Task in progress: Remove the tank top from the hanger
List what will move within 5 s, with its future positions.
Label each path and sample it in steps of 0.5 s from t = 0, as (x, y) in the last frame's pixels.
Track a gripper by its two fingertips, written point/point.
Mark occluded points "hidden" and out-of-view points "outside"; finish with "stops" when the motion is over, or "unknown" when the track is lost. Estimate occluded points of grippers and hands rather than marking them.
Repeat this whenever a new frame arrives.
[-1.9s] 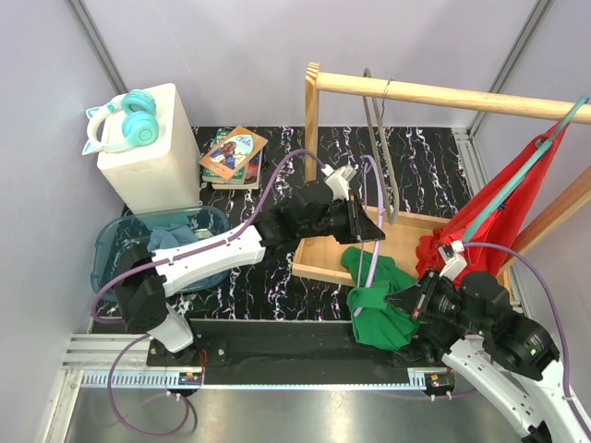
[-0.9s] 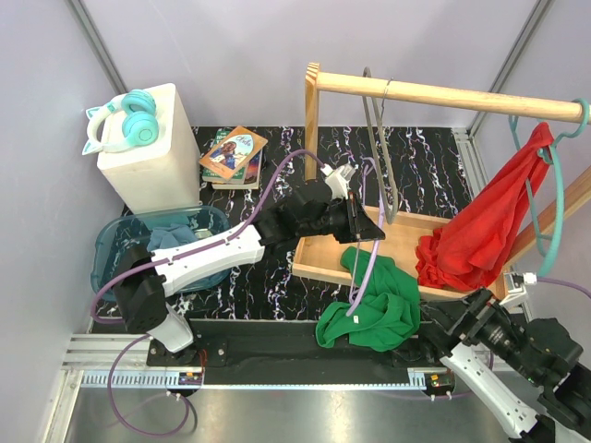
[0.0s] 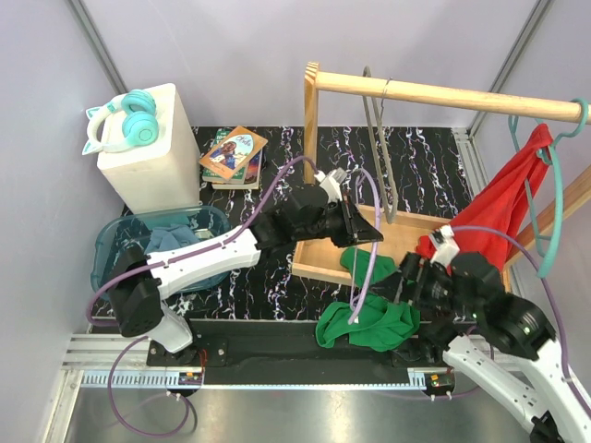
lilac hanger: (367, 242) (360, 242) (364, 246) (378, 267) (397, 280) (415, 282) (430, 264) (454, 227) (475, 194) (456, 171) (447, 178)
teal hanger: (544, 185) (524, 183) (521, 184) (522, 185) (521, 185) (517, 186) stops
robot's left gripper: (380, 235)/(381, 235) (373, 225)/(374, 224) (376, 228)/(377, 227) (387, 243)/(388, 242) (374, 256)/(389, 250) (360, 269)/(374, 264) (366, 276)/(379, 272) (371, 275)/(385, 270) (377, 272)/(392, 268) (363, 278)/(380, 278) (354, 299)/(374, 308)
robot's right gripper: (369, 286)/(391, 292) (353, 276)/(370, 280) (362, 282)/(370, 285) (376, 294)/(377, 295) (418, 322)/(418, 323) (433, 336)/(433, 336) (450, 327)/(450, 326) (457, 287)/(458, 287) (468, 244)/(469, 245) (437, 206)/(438, 207) (424, 208)/(430, 212)

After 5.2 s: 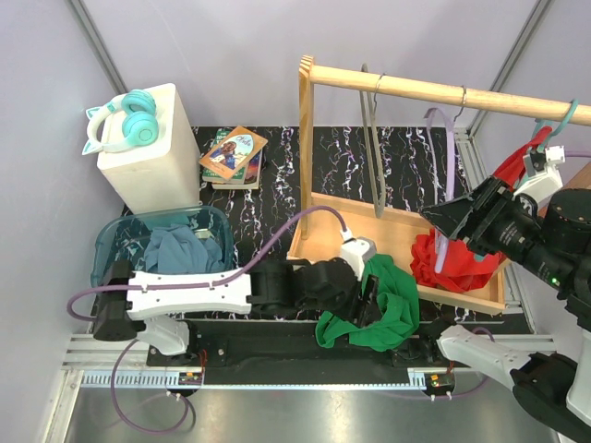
green tank top: (374, 304) (374, 303) (374, 301) (363, 292) (289, 250) (193, 208) (167, 241) (177, 257) stops
lilac hanger: (444, 180) (429, 168) (425, 168) (421, 169) (432, 177) (436, 178) (433, 178) (443, 178) (445, 178) (452, 174) (449, 174)
teal hanger: (516, 186) (516, 186) (516, 186) (516, 186) (516, 186) (516, 186) (516, 186) (516, 186) (516, 186) (523, 186) (530, 186)
robot's left gripper: (361, 304)/(381, 316) (378, 320)/(398, 341) (365, 323)/(379, 341) (336, 314)/(336, 314) (265, 237)/(265, 237) (165, 176)/(165, 176) (154, 223)/(154, 223) (164, 245)/(188, 225) (196, 216)/(228, 199) (244, 201)/(275, 201) (269, 189)/(300, 196)
robot's right gripper: (421, 206)/(439, 216) (461, 220)/(477, 232) (505, 240)/(508, 248) (499, 235)/(504, 246) (516, 230)/(522, 242) (516, 221)/(529, 233) (499, 203)/(522, 217) (485, 177)/(514, 196) (543, 148)/(568, 178) (470, 146)/(503, 175) (525, 147)/(556, 178)

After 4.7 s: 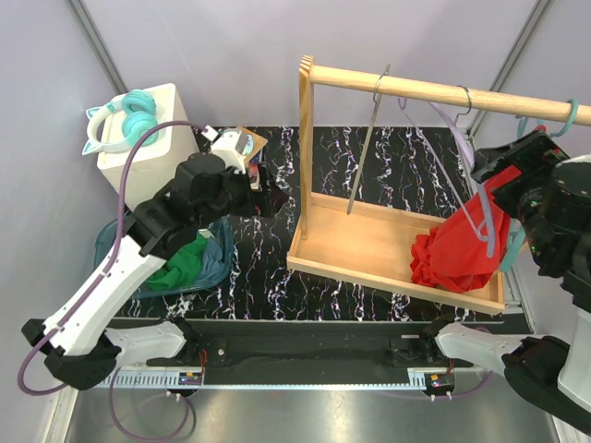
lilac hanger: (456, 172) (444, 175) (447, 176) (451, 180) (447, 184) (437, 186) (430, 184) (425, 178) (427, 178) (422, 174) (416, 170)
red tank top: (474, 227) (474, 227) (475, 227) (489, 232) (486, 234) (478, 235) (472, 237) (468, 249) (445, 271) (441, 273) (436, 274)
teal hanger: (528, 186) (531, 186) (521, 186) (537, 194) (539, 189) (530, 186) (524, 197) (515, 228) (458, 276) (438, 294) (417, 313)
robot's left gripper: (257, 192)/(288, 195) (273, 189)/(304, 196) (283, 183)/(313, 190) (288, 186)/(316, 193) (294, 213)/(320, 215) (309, 230)/(333, 235) (321, 244)/(344, 251) (320, 257)/(343, 264) (315, 261)/(336, 267) (344, 281)/(367, 304) (356, 273)/(382, 294)
robot's right gripper: (479, 148)/(511, 178) (541, 147)/(575, 180) (498, 176)/(526, 194) (510, 198)/(514, 201) (513, 201)/(515, 202) (496, 191)/(498, 192) (495, 211)/(497, 211) (495, 261)/(495, 261) (443, 301)/(443, 301) (402, 320)/(402, 320) (402, 332)/(402, 331)

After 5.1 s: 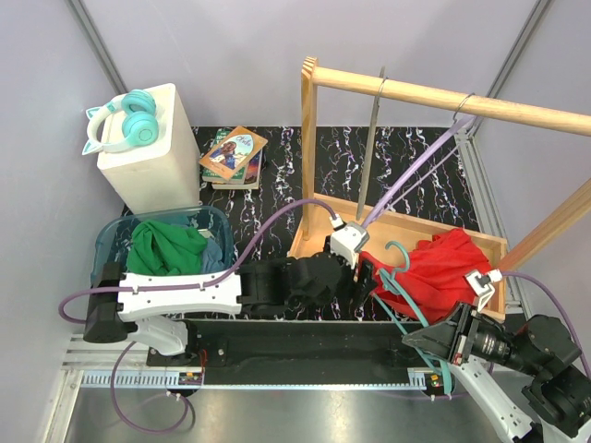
lilac hanger: (418, 169) (419, 171) (420, 173) (422, 176) (427, 180) (426, 179) (427, 181) (432, 184) stops
red tank top: (434, 274) (389, 261) (343, 247) (294, 232) (203, 204) (102, 238) (167, 254) (197, 266) (199, 268) (202, 274) (205, 274)
teal hanger: (413, 317) (424, 309) (436, 302) (445, 295) (436, 287) (430, 281) (443, 269) (507, 225) (501, 184) (482, 178) (469, 175)
robot's left gripper: (357, 267)/(376, 282) (359, 269)/(359, 269) (277, 220)/(277, 220) (189, 140)/(189, 140) (60, 64)/(60, 64) outside (131, 125)/(131, 125) (249, 183)/(249, 183) (231, 217)/(231, 217) (207, 261)/(210, 258) (192, 284)/(211, 260)
robot's right gripper: (403, 335)/(403, 335) (403, 340)/(403, 340) (412, 344)/(412, 343) (440, 323)/(440, 323) (423, 308)/(424, 308) (414, 301)/(415, 302) (422, 285)/(423, 286) (478, 250)/(479, 250) (475, 193)/(477, 194) (449, 192)/(450, 193) (437, 188)/(439, 189)

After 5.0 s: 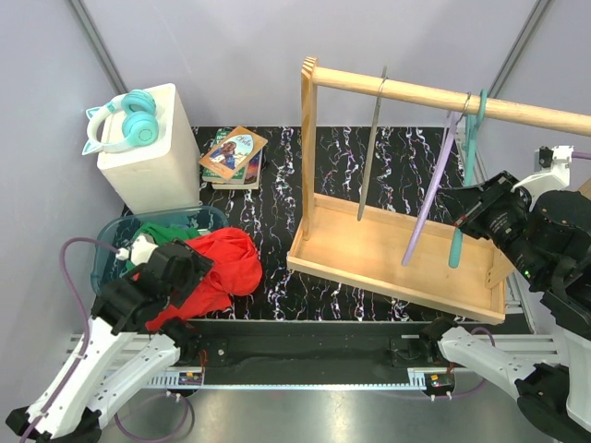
red tank top: (205, 274) (205, 274) (198, 266) (170, 218) (150, 197) (169, 232) (183, 252) stops
teal hanger: (468, 175) (474, 178) (478, 179) (476, 176) (473, 172) (472, 172) (472, 173) (474, 172) (488, 181) (497, 184) (503, 183)
robot's left gripper: (192, 284)/(211, 260) (198, 283)/(207, 269) (183, 232)/(184, 232) (117, 136)/(117, 136) (88, 102)/(89, 102) (169, 209)/(169, 209) (179, 251)/(186, 243) (167, 235)/(191, 212) (182, 203)/(208, 184) (262, 226)/(287, 221) (325, 271)/(351, 279)
robot's right gripper: (437, 188)/(439, 189) (444, 192)/(445, 193) (448, 193)/(449, 194) (446, 189)/(448, 190) (443, 185)/(445, 186) (443, 185)/(445, 186) (442, 186)/(444, 187) (444, 182)/(445, 183) (459, 192)/(461, 194) (460, 202)/(473, 225) (493, 260)/(492, 280)

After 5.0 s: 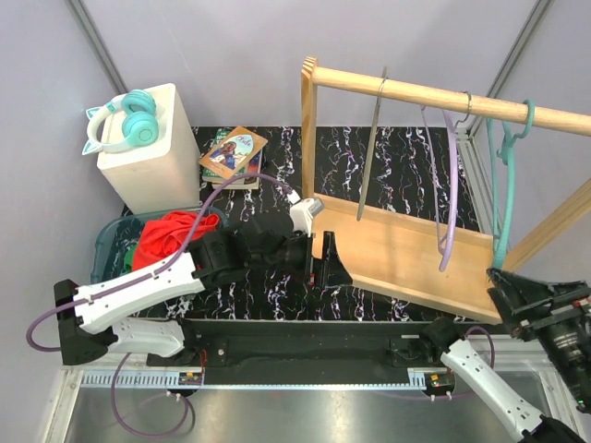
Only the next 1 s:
robot's left gripper: (326, 272)/(352, 279) (311, 284)/(335, 288) (286, 304)/(300, 298)
robot's right gripper: (490, 264)/(489, 283) (381, 283)/(395, 307) (339, 280)/(348, 300)

